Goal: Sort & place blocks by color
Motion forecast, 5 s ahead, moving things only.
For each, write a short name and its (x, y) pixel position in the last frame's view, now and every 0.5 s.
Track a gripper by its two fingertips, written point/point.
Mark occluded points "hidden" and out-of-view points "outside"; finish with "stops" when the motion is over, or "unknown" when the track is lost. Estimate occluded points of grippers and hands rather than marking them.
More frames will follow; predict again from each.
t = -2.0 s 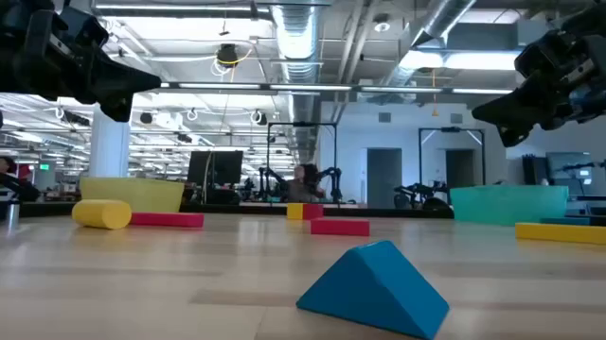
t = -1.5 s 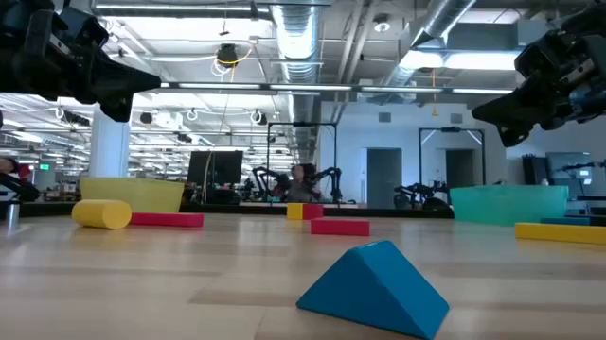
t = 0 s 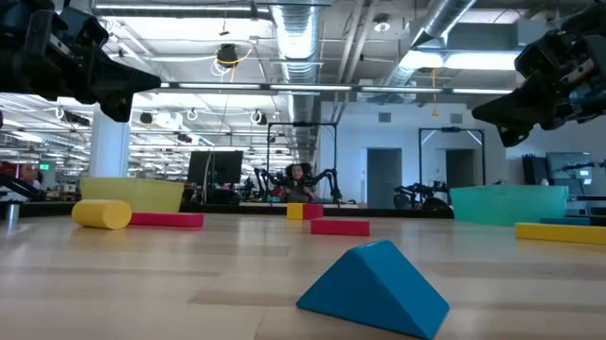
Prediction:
blue rectangular block: (565, 224) (565, 224) (565, 224) (565, 224) (565, 224) (565, 224) (565, 224) (565, 224) (565, 224) (572, 223) (580, 223)
robot's left gripper: (159, 85)/(159, 85) (161, 86)/(161, 86) (166, 91)/(166, 90) (170, 77)/(170, 75) (186, 63)/(193, 48) (202, 97)/(211, 87) (216, 91)/(222, 81) (221, 78)/(223, 69) (240, 87)/(241, 82) (268, 86)/(270, 79) (276, 76)/(279, 68)
robot's right gripper: (474, 117)/(472, 119) (473, 118)/(472, 119) (469, 111)/(467, 110) (451, 85)/(451, 86) (395, 89)/(395, 89) (425, 113)/(427, 115) (503, 116)/(510, 119) (541, 156)/(548, 161) (600, 165)/(595, 167) (545, 200)/(582, 204) (568, 239)/(596, 235)

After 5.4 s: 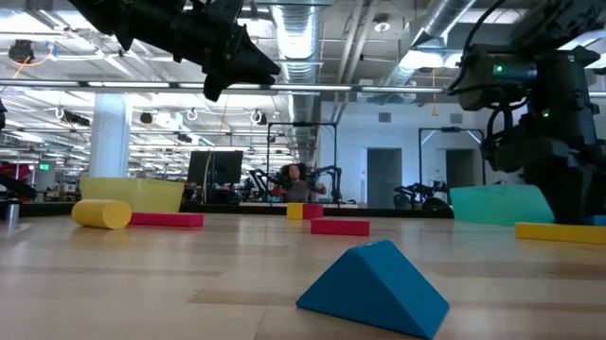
blue rectangular block: (586, 222) (533, 213) (484, 177) (472, 163) hidden hidden hidden hidden hidden hidden hidden
robot's left gripper: (274, 81)/(278, 73) (255, 58)/(260, 51) (244, 49)/(249, 42) (240, 70)/(245, 61) (230, 85)/(237, 77) (222, 91)/(228, 83) (216, 83)/(219, 75) (212, 80)/(213, 74) (204, 75)/(204, 68) (212, 72)/(212, 66) (229, 90)/(229, 85)
robot's right gripper: (570, 240)/(584, 239) (518, 227)/(529, 229) (442, 148)/(450, 147) (473, 174)/(484, 170) (473, 180)/(492, 175) (477, 153)/(497, 157) outside outside outside outside outside

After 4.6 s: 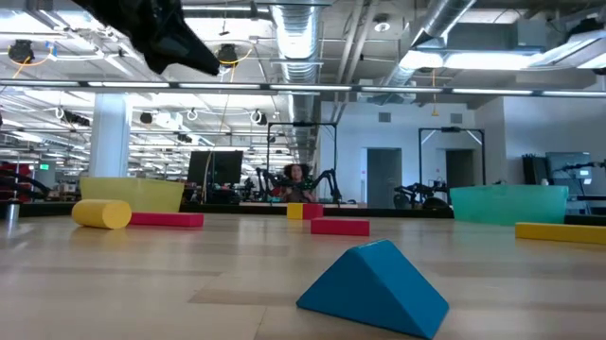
blue rectangular block: hidden hidden (479, 171) (498, 162) hidden hidden hidden hidden hidden hidden hidden
blue triangular block: (376, 290) (376, 290) (376, 290) (376, 290) (376, 290) (376, 290) (376, 290) (376, 289) (376, 287) (403, 264) hidden
robot's left gripper: (221, 71)/(222, 66) (230, 89)/(230, 85) (223, 79)/(225, 74) (196, 102)/(199, 100) (186, 112)/(188, 110) (164, 124)/(167, 122) (192, 107)/(196, 102) (214, 58)/(217, 43) (156, 28)/(157, 13) (172, 58)/(174, 45) (183, 33)/(185, 19)
robot's right gripper: outside outside (480, 178)/(485, 177) (496, 144)/(503, 141) (488, 173)/(511, 167) (420, 160)/(443, 163) (370, 116)/(394, 138) (369, 113)/(376, 149) (342, 290)/(339, 269) (426, 319)/(414, 295) (452, 149)/(451, 150)

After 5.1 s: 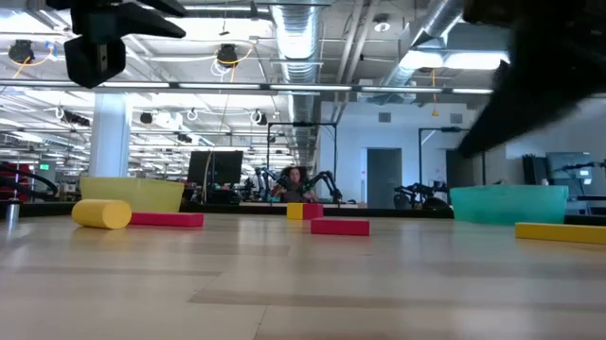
robot's left gripper: (183, 32)/(184, 18) outside outside outside outside outside outside outside (149, 36)/(128, 21) outside (367, 14)/(371, 10)
robot's right gripper: (468, 152)/(465, 156) (373, 87)/(366, 145) (347, 23)/(373, 84) outside/(435, 24) outside/(514, 8) outside/(483, 19) outside/(486, 27) outside/(483, 32) outside outside/(418, 20) (383, 1)/(387, 41)

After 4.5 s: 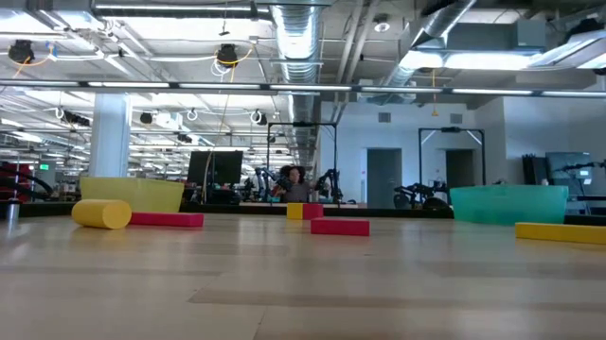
long yellow block: (564, 233) (564, 233) (564, 233) (564, 233) (564, 233) (564, 233) (564, 233) (564, 233) (564, 233) (555, 230) (501, 203)
robot's left gripper: outside (367, 14)/(371, 10) (368, 22)/(370, 18) (357, 38)/(360, 36) (312, 95)/(318, 91) (285, 133)/(290, 127) (254, 105)/(254, 95) (273, 24)/outside (263, 16)/outside (257, 47)/(268, 23) (266, 102)/(286, 78)
robot's right gripper: outside/(418, 20) (383, 1)/(387, 41) (358, 6)/(360, 44) (357, 35)/(357, 41) (445, 138)/(448, 140) (490, 169)/(511, 171) (446, 128)/(468, 133) (453, 126)/(462, 135) (546, 201)/(554, 200) (550, 252)/(553, 241) (482, 213)/(485, 213)

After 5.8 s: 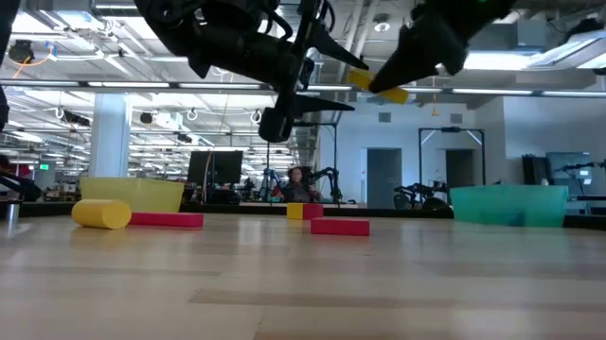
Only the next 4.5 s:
long yellow block: (378, 86) (359, 89) (345, 92) (322, 95) (235, 114) (148, 132) hidden hidden hidden hidden
robot's left gripper: (352, 108)/(365, 72) (352, 88)/(355, 72) (344, 90)/(346, 77) (338, 90)/(339, 85) (237, 140)/(239, 138) (147, 130)/(152, 131) (143, 134)/(157, 135) (159, 132)/(172, 133) (187, 118)/(198, 119) (165, 113)/(176, 107)
robot's right gripper: (370, 90)/(371, 87) (354, 96)/(356, 92) (340, 95)/(343, 92) (333, 95)/(336, 91) (350, 126)/(364, 127) (354, 139)/(369, 143) (348, 135)/(363, 141) (331, 116)/(345, 128) (320, 103)/(334, 120) (239, 109)/(261, 130)

